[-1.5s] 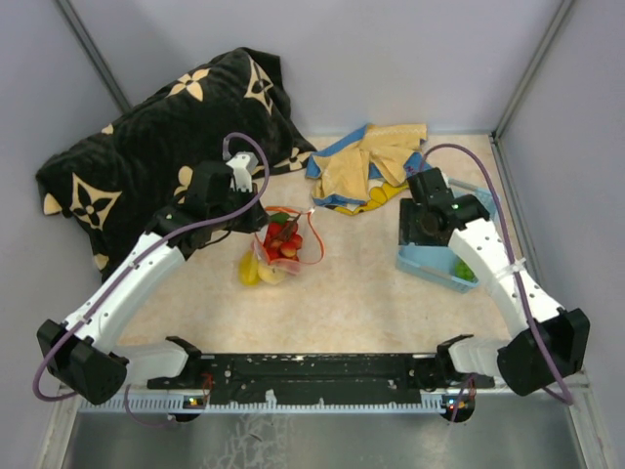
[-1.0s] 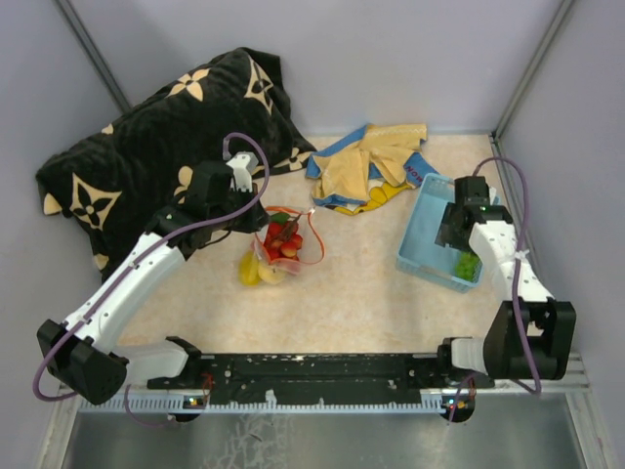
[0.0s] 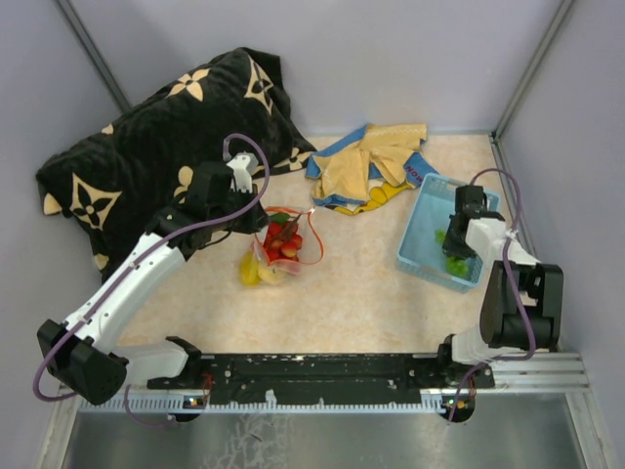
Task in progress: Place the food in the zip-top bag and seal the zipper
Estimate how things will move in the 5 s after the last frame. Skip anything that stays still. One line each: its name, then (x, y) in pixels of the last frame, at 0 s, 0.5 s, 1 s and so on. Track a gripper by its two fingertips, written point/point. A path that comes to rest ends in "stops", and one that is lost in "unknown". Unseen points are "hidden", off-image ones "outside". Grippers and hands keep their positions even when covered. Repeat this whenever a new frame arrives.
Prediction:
green grape bunch: (453, 254) (408, 235) (363, 216) (325, 221) (311, 238) (307, 243) (301, 248) (297, 257) (296, 263) (299, 266) (301, 265)
robot's right gripper: (452, 256)/(454, 257) (434, 220)/(436, 220) (380, 206)/(382, 205) (340, 220)/(341, 218) (317, 233)/(318, 231) (300, 237)/(302, 235) (285, 247)/(286, 245) (279, 256)/(284, 241) (289, 253)/(300, 233) (321, 261)/(334, 251) (322, 264)/(329, 262)

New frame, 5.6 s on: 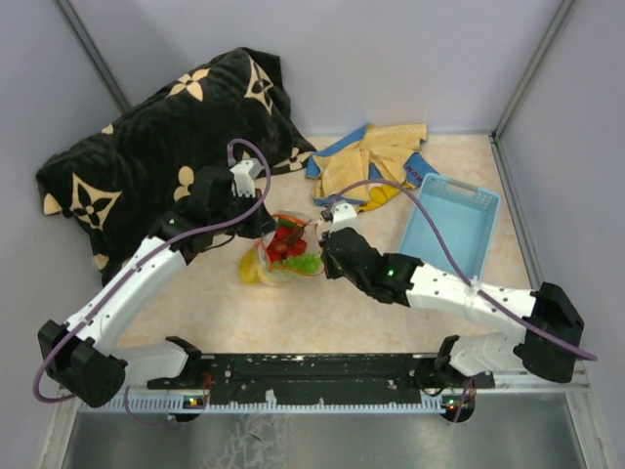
clear zip-top bag with orange zipper: (284, 248) (293, 251) (301, 254) (303, 252) (303, 252) (302, 252) (305, 252) (306, 251) (304, 250) (304, 245) (307, 239)
green grape bunch: (302, 263) (298, 252) (294, 242) (291, 241) (293, 241) (293, 240) (297, 239) (299, 239) (298, 238) (299, 234) (302, 227)
red fruit cluster: (287, 242) (301, 249) (314, 256) (316, 249) (316, 251) (315, 250) (316, 252) (316, 252) (315, 251) (317, 248) (321, 244)
bright yellow fruit: (249, 266) (270, 279) (290, 292) (292, 289) (290, 288) (285, 286) (283, 285) (280, 282) (278, 279) (281, 276) (286, 271)
pale yellow pear: (270, 272) (291, 279) (310, 285) (311, 282) (310, 282) (305, 283) (304, 283) (302, 282) (299, 281) (302, 277) (307, 272)
robot's left gripper: (278, 226)/(278, 226) (277, 228)/(277, 228) (277, 229)/(277, 229) (277, 228)/(277, 228) (279, 228)/(279, 228) (280, 223)/(280, 223) (288, 225)/(288, 225) (292, 224)/(292, 224) (292, 219)/(292, 219) (264, 214)/(276, 219) (260, 245)/(273, 248)
robot's right gripper: (323, 255)/(323, 255) (322, 220)/(322, 220) (326, 219)/(326, 219) (319, 214)/(331, 208) (314, 213)/(329, 206) (341, 205)/(349, 193) (341, 215)/(343, 198) (330, 217)/(328, 202) (329, 219)/(329, 218) (331, 208)/(331, 207) (332, 202)/(332, 201)

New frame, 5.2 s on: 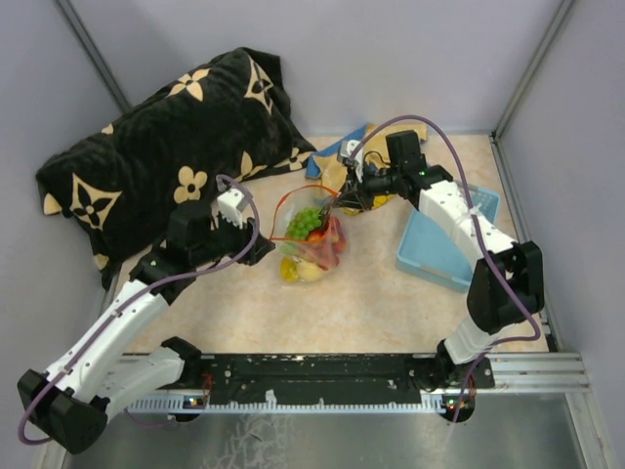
clear zip-top bag with orange zipper: (309, 236) (310, 241) (311, 246) (310, 248) (308, 249) (308, 249) (308, 248) (308, 248) (309, 249) (312, 251) (314, 254)
green grape bunch: (304, 224) (305, 228) (306, 233) (306, 234) (307, 234) (307, 234) (307, 234) (307, 234) (307, 235) (307, 237) (309, 240)
red fruit cluster: (323, 242) (322, 248) (321, 256) (316, 262) (311, 266) (311, 266) (311, 266) (311, 266) (317, 267) (323, 268) (326, 269)
bright yellow fruit: (289, 269) (286, 265) (282, 261) (278, 264) (275, 269) (275, 269) (275, 269) (275, 269) (278, 269) (283, 271) (289, 273)
pale yellow pear: (310, 270) (304, 269) (297, 269) (291, 273) (286, 277) (286, 277) (286, 277) (286, 277) (290, 278) (295, 280) (300, 282)
robot's left gripper: (263, 238)/(275, 245) (277, 236)/(277, 236) (258, 225)/(258, 225) (262, 224)/(262, 224) (260, 225)/(260, 225) (260, 225)/(260, 225) (260, 225)/(260, 225) (260, 225)/(260, 225) (257, 222)/(264, 229) (270, 201)/(281, 214) (327, 205)/(334, 224)
robot's right gripper: (333, 202)/(333, 201) (340, 202)/(340, 201) (353, 221)/(354, 220) (355, 238)/(356, 231) (354, 243)/(357, 232) (352, 238)/(353, 234) (353, 239)/(354, 235) (351, 235)/(352, 231) stops

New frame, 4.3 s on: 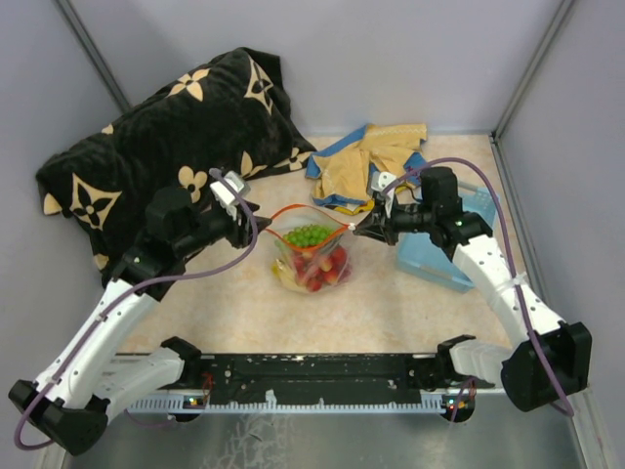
bright yellow fruit: (280, 270) (286, 272) (293, 274) (294, 274) (293, 275) (289, 276) stops
robot's left gripper: (260, 208)/(271, 219) (309, 211)/(318, 227) (344, 214)/(346, 233) (356, 227)/(355, 242) (357, 234)/(357, 234) (346, 233)/(346, 233) (347, 235)/(347, 235) (347, 235)/(347, 235) (346, 230)/(346, 236) (345, 232)/(345, 232) (337, 232)/(337, 232)

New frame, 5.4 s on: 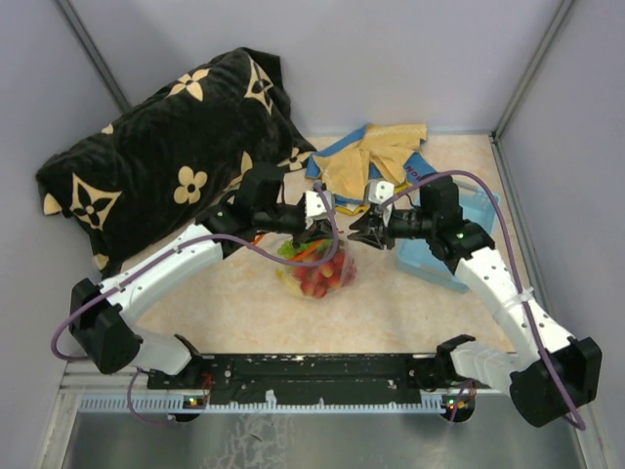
robot's right gripper: (347, 235)/(348, 228) (340, 234)/(340, 228) (341, 229)/(341, 229) (349, 223)/(350, 221) (339, 234)/(339, 230) (338, 232)/(338, 232) (340, 226)/(340, 226) (339, 229)/(339, 224) (335, 232)/(335, 227) (333, 231)/(333, 231) (344, 208)/(344, 208)

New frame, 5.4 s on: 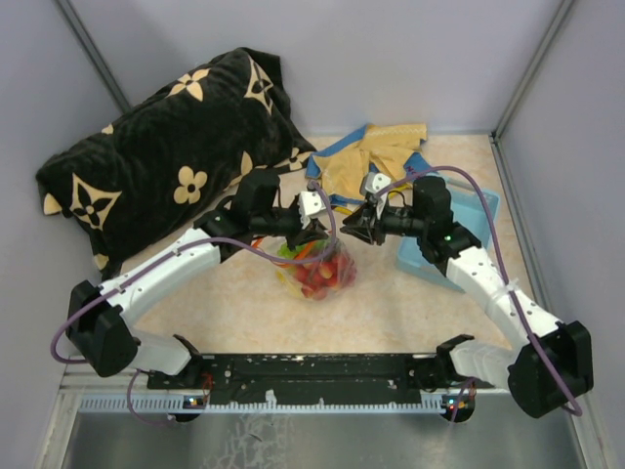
clear zip-top bag with orange zipper: (310, 262) (308, 261) (307, 260) (305, 261) (303, 262) (299, 265) (296, 268) (293, 271) (291, 273) (298, 271) (306, 267)
green grape bunch: (302, 250) (300, 250) (299, 249) (297, 250) (295, 251) (292, 253) (288, 255) (284, 257) (282, 261) (288, 259) (295, 256)
red fruit cluster: (324, 274) (323, 271) (322, 269) (320, 269) (319, 269) (314, 271) (309, 274) (305, 276) (304, 279) (312, 276) (321, 272)
bright yellow fruit: (285, 276) (285, 276) (284, 276) (283, 277) (281, 279) (277, 284) (273, 288) (270, 290) (268, 291) (276, 292) (286, 292)
pale yellow pear: (298, 285) (298, 284) (298, 284) (297, 285) (296, 286) (292, 290) (288, 294) (285, 296) (282, 298) (291, 297) (302, 296)
robot's left gripper: (328, 235)/(328, 235) (330, 237)/(330, 237) (326, 233)/(326, 233) (313, 232)/(313, 232) (317, 236)/(317, 236) (316, 233)/(316, 233) (308, 236)/(308, 236) (299, 244)/(299, 244) stops
robot's right gripper: (340, 228)/(342, 223) (329, 243)/(330, 233) (333, 232)/(333, 232) (342, 226)/(343, 224) (323, 236)/(324, 224) (321, 228)/(321, 228) (345, 217)/(345, 217) (345, 231)/(347, 222) (314, 245)/(314, 229) (312, 243)/(312, 242) (328, 230)/(328, 230)

